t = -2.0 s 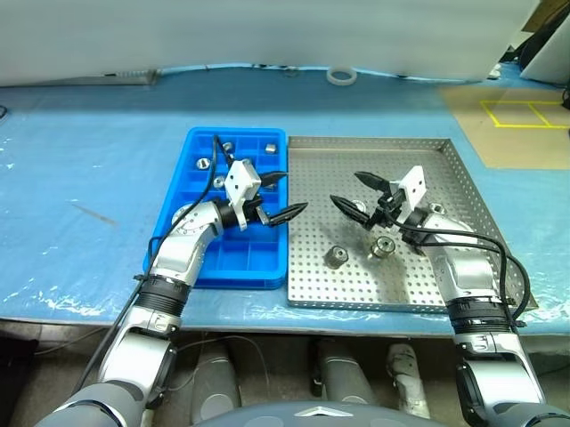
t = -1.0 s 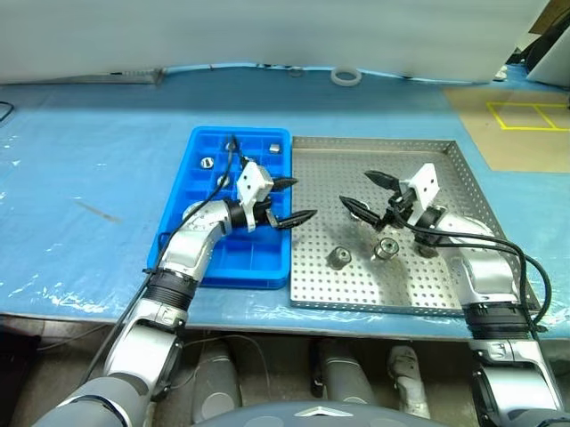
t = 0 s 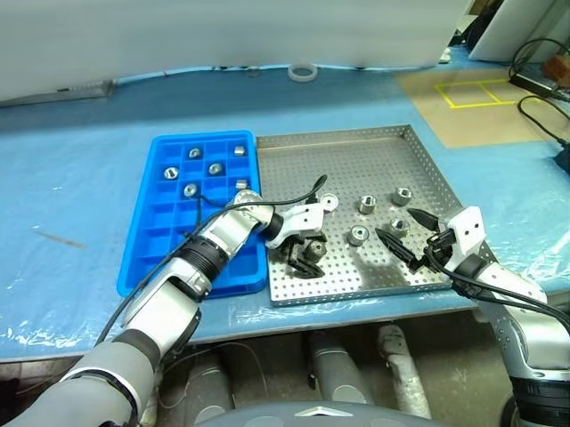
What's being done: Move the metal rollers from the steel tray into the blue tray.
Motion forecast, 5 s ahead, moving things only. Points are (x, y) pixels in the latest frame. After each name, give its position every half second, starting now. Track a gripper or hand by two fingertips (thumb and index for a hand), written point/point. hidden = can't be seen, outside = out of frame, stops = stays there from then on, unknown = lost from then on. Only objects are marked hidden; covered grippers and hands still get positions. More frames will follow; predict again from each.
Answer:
metal roller: (314, 251) (290, 206) (248, 161) (199, 187) hidden hidden (176, 209) (139, 229) (130, 234) hidden hidden
metal roller: (329, 203) (340, 205) (354, 209) hidden hidden (366, 213) (340, 206) (308, 198) (284, 189) (248, 174) (213, 183)
metal roller: (357, 236) (369, 240) (382, 245) (394, 252) (390, 249) (393, 250) (369, 239) (340, 229) (344, 231) (372, 241) (396, 255)
metal roller: (367, 205) hidden hidden hidden hidden hidden (379, 208) (346, 197) (337, 195) hidden hidden
metal roller: (398, 228) (408, 235) (419, 244) hidden hidden (430, 251) (411, 234) (377, 218) (368, 214) hidden hidden
metal roller: (402, 197) (416, 203) (433, 209) hidden (444, 215) hidden (416, 202) (378, 186) (368, 183) hidden (460, 225)
left gripper: (326, 238)/(323, 273) (298, 192)/(305, 214) (250, 145)/(269, 152) (193, 175)/(213, 179) (189, 176)/(220, 179) (230, 152)/(260, 165) (307, 149)/(331, 171) (304, 171)/(325, 186) (285, 177)/(303, 187) (251, 159)/(268, 166) (215, 165)/(234, 171)
right gripper: (407, 210)/(375, 229) (378, 195)/(351, 215) (343, 178)/(322, 200) (322, 179)/(304, 205) (330, 181)/(309, 206) (364, 161)/(337, 181) (420, 192)/(387, 210) (450, 210)/(408, 220) (424, 198)/(386, 211) (351, 171)/(326, 189) (300, 161)/(282, 183)

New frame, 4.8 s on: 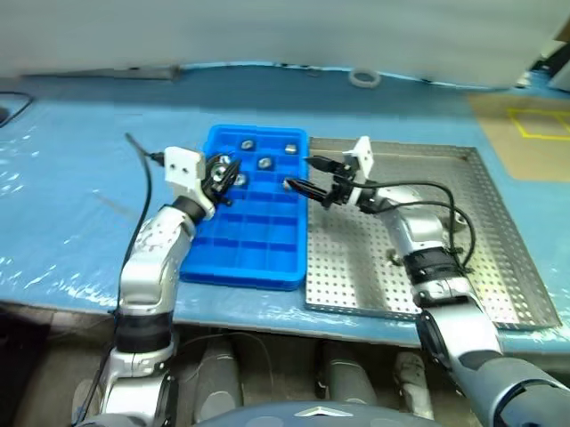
metal roller: hidden hidden (223, 194) (208, 199) (189, 205) (178, 209) (199, 200) (208, 198) (216, 195) (193, 203) (175, 210)
metal roller: (219, 173) (205, 200) (191, 227) hidden hidden hidden (181, 251) (189, 247) (197, 243) hidden hidden
metal roller: (396, 255) hidden hidden hidden hidden (351, 217) (288, 176) (257, 199) (233, 218) hidden hidden
metal roller: hidden hidden (431, 233) (415, 225) (394, 215) (381, 209) hidden hidden (422, 230) (397, 218) (378, 210)
metal roller: hidden hidden (460, 266) hidden hidden hidden hidden hidden (452, 262) (428, 246) hidden
metal roller: (457, 222) (464, 228) (471, 234) (453, 224) (431, 211) (418, 203) hidden hidden (462, 230) hidden hidden
left gripper: (221, 154)/(240, 160) (206, 182)/(226, 188) (191, 210)/(212, 215) (223, 201)/(250, 214) (265, 190)/(288, 211) (270, 180)/(293, 205) (222, 175)/(248, 198) (201, 182)/(234, 199) (190, 184)/(225, 200) (258, 178)/(286, 200) (292, 177)/(315, 202)
right gripper: (304, 158)/(285, 180) (295, 165)/(278, 189) (286, 173)/(271, 197) (318, 192)/(303, 214) (356, 217)/(340, 234) (355, 209)/(339, 223) (287, 168)/(273, 181) (258, 188)/(247, 207) (240, 200)/(232, 227) (341, 182)/(321, 200) (377, 186)/(354, 198)

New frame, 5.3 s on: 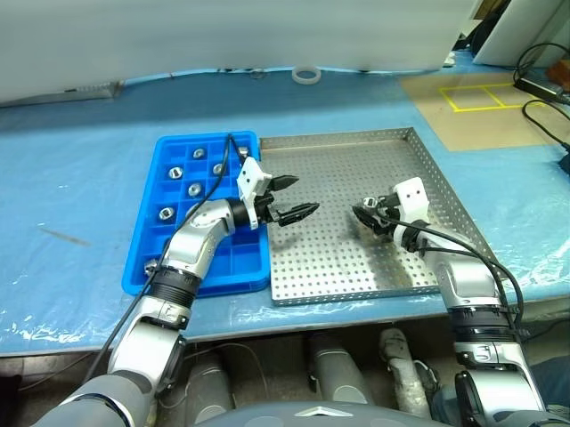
metal roller: (167, 213) (167, 213) hidden (221, 194) (222, 194) (204, 200) (182, 208) (167, 214) stops
metal roller: (152, 267) hidden hidden (200, 242) (201, 241) hidden hidden (153, 268) stops
metal roller: hidden hidden hidden (236, 220) (237, 219) hidden hidden (187, 236) (184, 238) hidden hidden
metal roller: (370, 206) (355, 177) (276, 168) (256, 190) (264, 197) hidden hidden (220, 209) hidden hidden hidden
metal roller: hidden (402, 231) hidden (460, 264) (461, 265) (442, 254) (418, 239) (403, 231) (392, 225) (349, 205) (300, 189)
metal roller: hidden hidden (439, 214) (468, 232) (468, 233) hidden hidden (404, 198) (400, 196) hidden hidden
left gripper: (298, 179)/(320, 205) (281, 173)/(304, 197) (224, 178)/(252, 197) (184, 187)/(222, 199) (200, 182)/(234, 198) (252, 174)/(281, 196) (302, 167)/(326, 193) (326, 172)/(348, 199) (322, 173)/(344, 201) (304, 162)/(328, 187) (261, 158)/(288, 178)
right gripper: (371, 197)/(353, 207) (359, 168)/(342, 174) (273, 159)/(265, 172) (254, 181)/(247, 195) (261, 187)/(254, 203) (322, 184)/(306, 201) (391, 188)/(368, 201) (429, 210)/(402, 221) (406, 213)/(389, 220) (359, 195)/(349, 201) (307, 180)/(300, 186)
human hand: outside outside outside outside outside outside (463, 128)/(443, 133) (233, 182)/(217, 181) (250, 207)/(236, 208) (404, 211)/(381, 204) (471, 256)/(445, 225)

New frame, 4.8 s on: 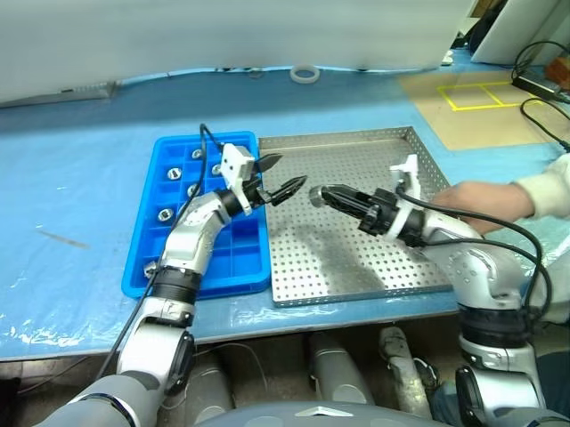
metal roller: (165, 215) hidden (213, 197) hidden (154, 221) (143, 228) (148, 225) (211, 199) (221, 194) hidden (199, 201)
metal roller: (152, 269) hidden (194, 246) hidden (142, 278) (134, 287) (138, 283) (193, 249) (201, 241) hidden hidden
metal roller: hidden (219, 225) (229, 222) hidden (177, 241) (167, 249) hidden (228, 224) (236, 219) (231, 221) hidden
metal roller: hidden (453, 264) (461, 272) (439, 263) (405, 239) (389, 230) (342, 184) (273, 190) (257, 244) (253, 249) (244, 253)
metal roller: (318, 196) (273, 180) (258, 196) hidden (211, 218) (201, 221) hidden (263, 207) (272, 205) (266, 206) hidden
metal roller: hidden (447, 220) (460, 227) hidden (390, 192) (379, 187) hidden (459, 224) (467, 230) (459, 227) hidden
left gripper: (282, 155)/(307, 176) (228, 163)/(258, 181) (203, 173)/(238, 189) (268, 162)/(295, 182) (319, 169)/(342, 194) (325, 170)/(347, 196) (290, 164)/(313, 187) (215, 162)/(246, 181) (191, 172)/(226, 189) (234, 169)/(263, 189) (264, 167)/(290, 189)
right gripper: (326, 186)/(320, 193) (279, 170)/(272, 176) (261, 186)/(255, 195) (345, 178)/(327, 190) (414, 204)/(388, 211) (400, 218)/(377, 223) (346, 175)/(326, 183) (269, 181)/(259, 197) (247, 236)/(246, 255) (291, 195)/(278, 217) (339, 181)/(319, 198)
human hand: (459, 234)/(429, 216) (490, 290)/(468, 238) outside outside outside outside outside outside outside outside outside

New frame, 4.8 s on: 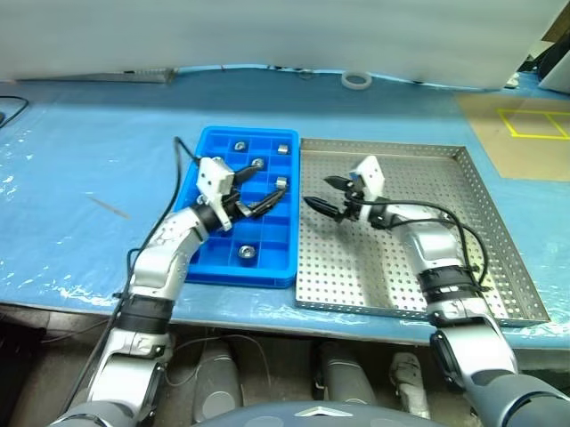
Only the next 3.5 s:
metal roller: (203, 199) (193, 203) (184, 207) (188, 206) (211, 197) (214, 196) (211, 197) (208, 198)
metal roller: (247, 253) (240, 254) (233, 256) (236, 256) (255, 252) (258, 251) (255, 252) (252, 253)
metal roller: hidden hidden (413, 201) (372, 203) (285, 219) (280, 222) (278, 226) (276, 230)
left gripper: (260, 165)/(287, 188) (270, 169)/(295, 192) (279, 173)/(303, 197) (254, 178)/(280, 200) (192, 193)/(225, 209) (194, 182)/(227, 202) (200, 167)/(232, 187) (206, 152)/(238, 172)
right gripper: (324, 179)/(303, 197) (361, 184)/(342, 199) (398, 188)/(381, 200) (368, 195)/(354, 203) (273, 213)/(268, 230) (283, 196)/(275, 213) (300, 176)/(288, 192) (317, 156)/(300, 171)

